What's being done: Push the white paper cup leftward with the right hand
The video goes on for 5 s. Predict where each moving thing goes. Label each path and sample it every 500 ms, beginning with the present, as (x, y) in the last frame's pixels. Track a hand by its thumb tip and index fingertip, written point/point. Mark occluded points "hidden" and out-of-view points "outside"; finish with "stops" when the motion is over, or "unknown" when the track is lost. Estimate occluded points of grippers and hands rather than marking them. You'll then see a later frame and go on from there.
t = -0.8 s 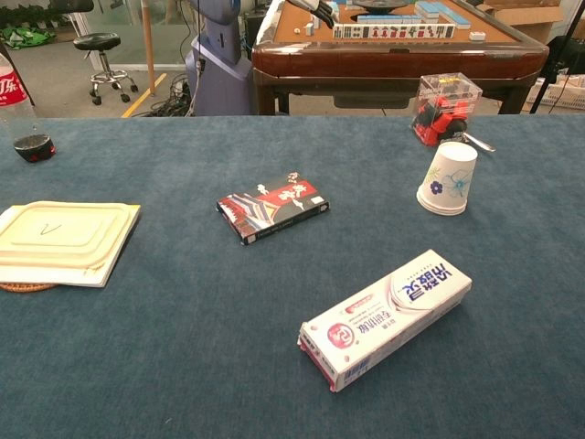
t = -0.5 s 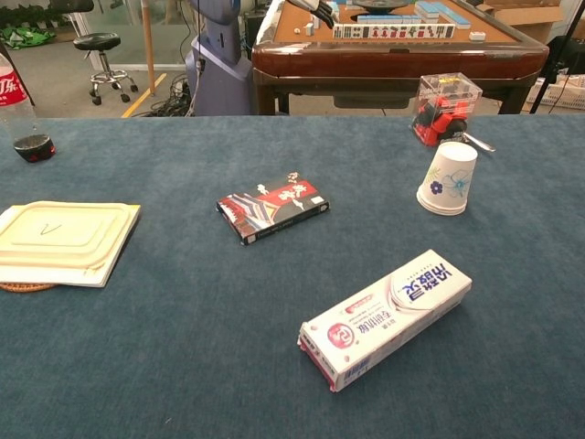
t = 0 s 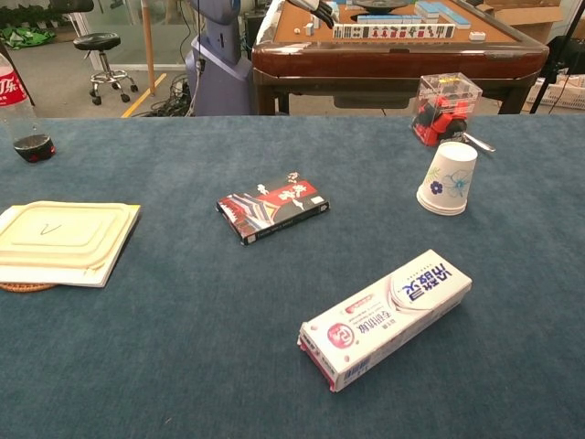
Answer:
white paper cup with flower print: (448, 178) (448, 178) (448, 178) (448, 178) (448, 178) (444, 180) (432, 186) (403, 193) (390, 201) (374, 210) (359, 217)
black and white robot hand: outside (583, 151)/(583, 174) (561, 156)/(560, 180) (530, 161)/(529, 187) (510, 166)/(510, 193) (492, 173)/(492, 202) (480, 182)/(478, 212) (452, 186)/(449, 216) (437, 191)/(435, 223) (418, 197)/(416, 229) (398, 196)/(398, 231)

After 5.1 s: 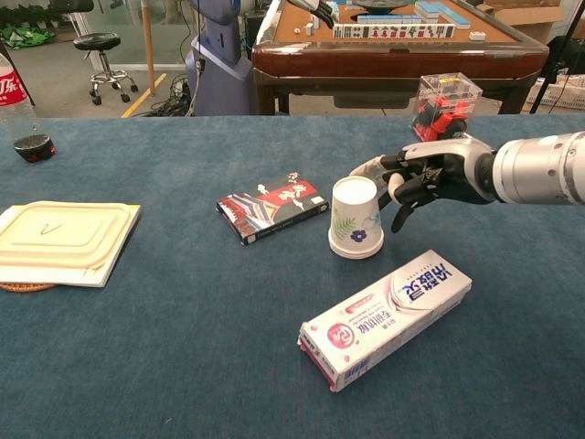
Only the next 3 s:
white paper cup with flower print: (356, 218) (345, 224) (326, 233) stops
black and white robot hand: (394, 196)/(394, 231) (378, 202)/(379, 237) (357, 208)/(358, 244) (377, 187)/(402, 203) (527, 163)/(546, 140) outside outside

